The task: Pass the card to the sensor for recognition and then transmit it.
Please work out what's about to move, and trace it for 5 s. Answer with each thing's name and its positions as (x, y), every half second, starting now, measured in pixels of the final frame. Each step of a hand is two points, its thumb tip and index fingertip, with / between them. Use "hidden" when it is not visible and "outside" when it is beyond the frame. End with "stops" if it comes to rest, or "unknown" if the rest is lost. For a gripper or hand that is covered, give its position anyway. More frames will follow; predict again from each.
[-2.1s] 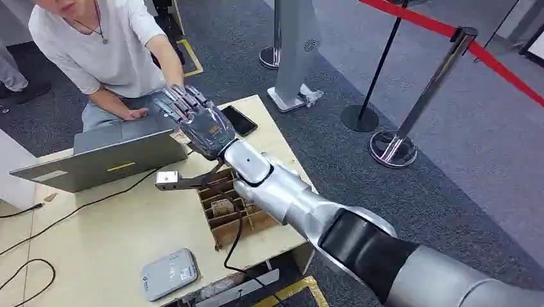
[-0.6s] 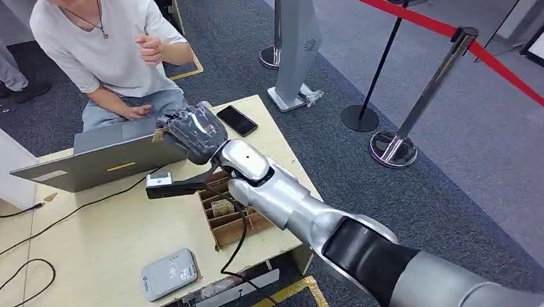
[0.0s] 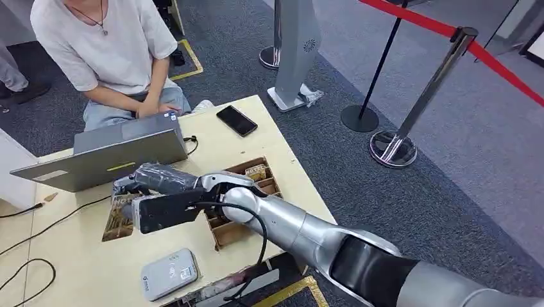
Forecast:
brown printed card: (120, 218) (131, 238) (150, 255) (159, 264) (161, 264) (162, 264) (163, 264) (164, 265) (164, 267) (158, 265) (145, 244)
five-fingered robot hand: (124, 209)/(115, 197) (132, 228)/(122, 220) (149, 246)/(139, 239) (157, 256)/(146, 249) (158, 258)/(148, 251) (159, 259)/(149, 253) (160, 261)/(151, 255) (161, 262)/(152, 257) (162, 263)/(151, 258) (156, 263)/(144, 258) (142, 245)/(132, 238)
human hand on the right: (139, 114)/(144, 121) (141, 116)/(147, 121) (141, 116)/(148, 120) (140, 116)/(148, 120) (140, 116)/(148, 120) (140, 116)/(147, 120) (139, 116)/(147, 120) (139, 116)/(147, 120) (139, 116)/(147, 120) (134, 112)/(136, 120) (117, 74)/(113, 87)

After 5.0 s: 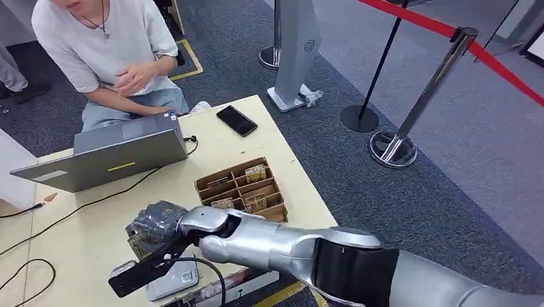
brown printed card: (145, 244) (131, 178) (151, 115) (165, 91) (159, 98) (114, 85) (130, 92) (151, 98) (152, 97) hidden hidden
five-fingered robot hand: (142, 245)/(132, 238) (131, 180)/(125, 170) (154, 122)/(150, 113) (169, 105)/(162, 94) (165, 114)/(155, 100) (149, 138)/(139, 85) (144, 145)/(141, 81) (156, 155)/(161, 93) (180, 182)/(188, 122) (191, 200)/(194, 142) (202, 201)/(193, 147)
human hand on the left: (164, 107)/(170, 111) (160, 108)/(167, 111) (153, 109)/(161, 113) (154, 108)/(161, 113) (155, 106)/(162, 112) (159, 107)/(165, 113) (160, 106)/(167, 111) (162, 104)/(172, 107) (166, 101)/(179, 101) stops
human hand on the right: (117, 74)/(113, 87) (133, 61)/(119, 91) (145, 81)/(126, 111) (154, 96)/(133, 115) (155, 95)/(136, 107) (122, 77)/(115, 85) (137, 86)/(134, 93) (153, 95)/(151, 101) (150, 91)/(150, 99) stops

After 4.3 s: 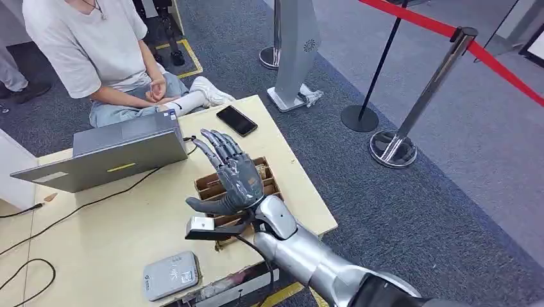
five-fingered robot hand: (187, 200)/(194, 140) (198, 200)/(193, 145) (208, 201)/(193, 150) (223, 195)/(200, 148) (229, 189)/(200, 146) (229, 193)/(198, 153) (230, 199)/(201, 159) (230, 202)/(203, 162) (228, 199)/(206, 166) (227, 194)/(213, 171) (226, 188)/(217, 173)
human hand on the left: (167, 99)/(179, 98) (168, 102)/(180, 101) (169, 105)/(181, 105) (158, 112)/(166, 114) (154, 114)/(162, 117) stops
human hand on the right: (151, 86)/(151, 96) (151, 89)/(152, 99) (151, 92)/(152, 103) (149, 98)/(150, 109) stops

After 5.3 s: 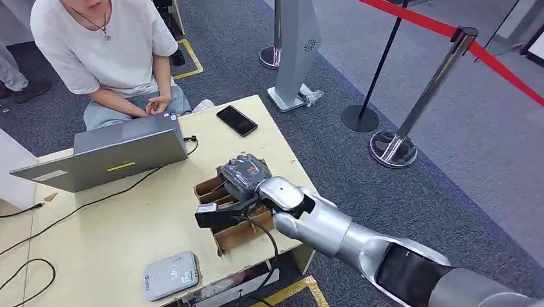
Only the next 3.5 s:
brown printed card: hidden hidden hidden (190, 87) (172, 94) (166, 94) hidden (164, 103)
small tan patterned card: hidden hidden hidden (194, 146) (177, 104) (171, 88) hidden (164, 101)
five-fingered robot hand: (225, 184)/(218, 175) (218, 172)/(212, 163) (211, 159)/(205, 152) (202, 142)/(197, 134) (186, 103)/(181, 92) (180, 94)/(174, 71) (173, 120)/(163, 67) (186, 146)/(174, 89)
human hand on the left: (154, 114)/(162, 118) (154, 114)/(162, 118) (154, 113)/(162, 117) (153, 112)/(161, 117) (151, 111)/(158, 116) (150, 111)/(157, 117) (157, 110)/(162, 114) (147, 106)/(151, 114)
human hand on the right: (150, 100)/(150, 111) (167, 87)/(157, 106) (184, 74)/(165, 101) (192, 66)/(166, 98) (169, 80)/(140, 102) (164, 85)/(141, 96) (143, 62)/(131, 74) (148, 77)/(142, 89)

